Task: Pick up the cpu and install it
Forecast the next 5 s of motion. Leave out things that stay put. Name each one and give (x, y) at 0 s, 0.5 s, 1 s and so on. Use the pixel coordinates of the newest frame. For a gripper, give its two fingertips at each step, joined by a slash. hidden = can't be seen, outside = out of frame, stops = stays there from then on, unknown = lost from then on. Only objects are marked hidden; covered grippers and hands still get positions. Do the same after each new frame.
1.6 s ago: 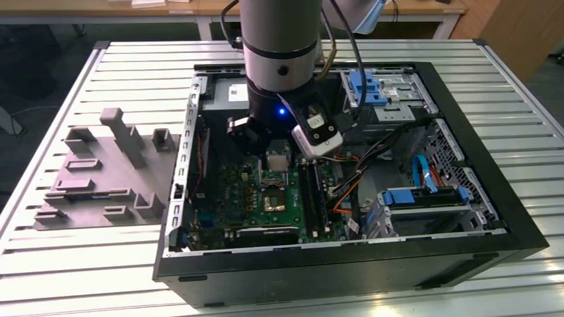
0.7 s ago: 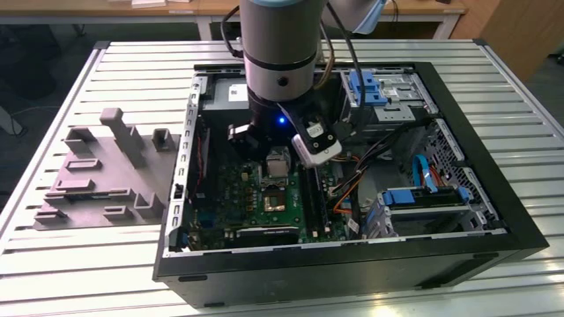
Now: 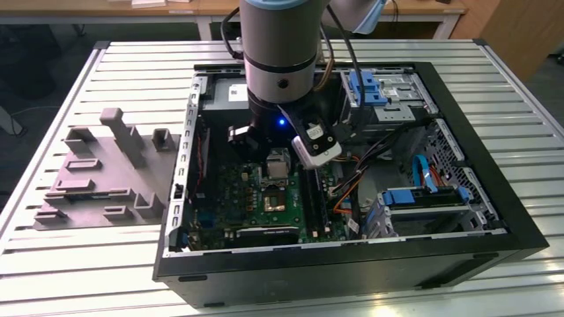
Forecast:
square silver CPU: (278, 169) (278, 169) (278, 170) (278, 174) (279, 178) (279, 181) (278, 184) (278, 186) (277, 188) stops
gripper: (293, 174)/(270, 176) (293, 174)/(270, 176) (293, 174)/(270, 176) (293, 178)/(270, 180) (294, 182)/(271, 184) (293, 185)/(271, 187) (293, 187)/(271, 189) (293, 190)/(271, 192) (293, 192)/(271, 194) stops

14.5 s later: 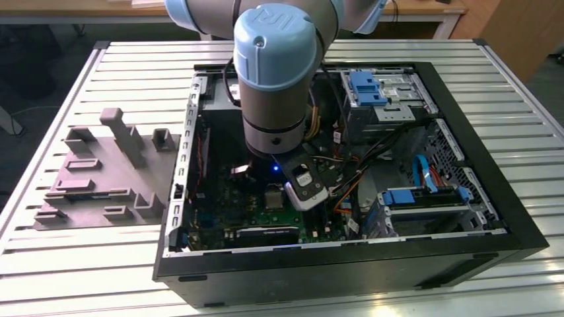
gripper: (289, 203)/(268, 205) (289, 204)/(268, 205) (292, 204)/(267, 206) (292, 204)/(267, 206) (292, 203)/(267, 205) (292, 202)/(267, 204) (292, 201)/(266, 202) (288, 200)/(270, 202) (282, 200)/(276, 201) stops

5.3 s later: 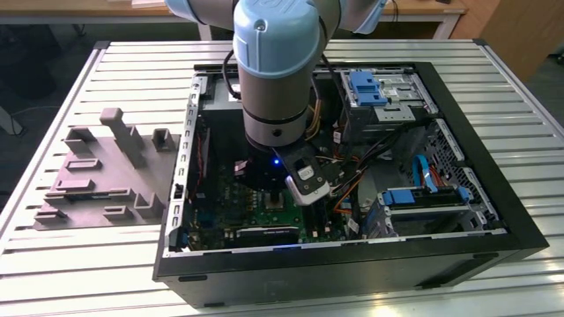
gripper: (279, 201)/(279, 201) (279, 201)/(279, 201) (279, 199)/(279, 199) (279, 194)/(279, 194) (279, 189)/(279, 189) (279, 185)/(279, 185) stops

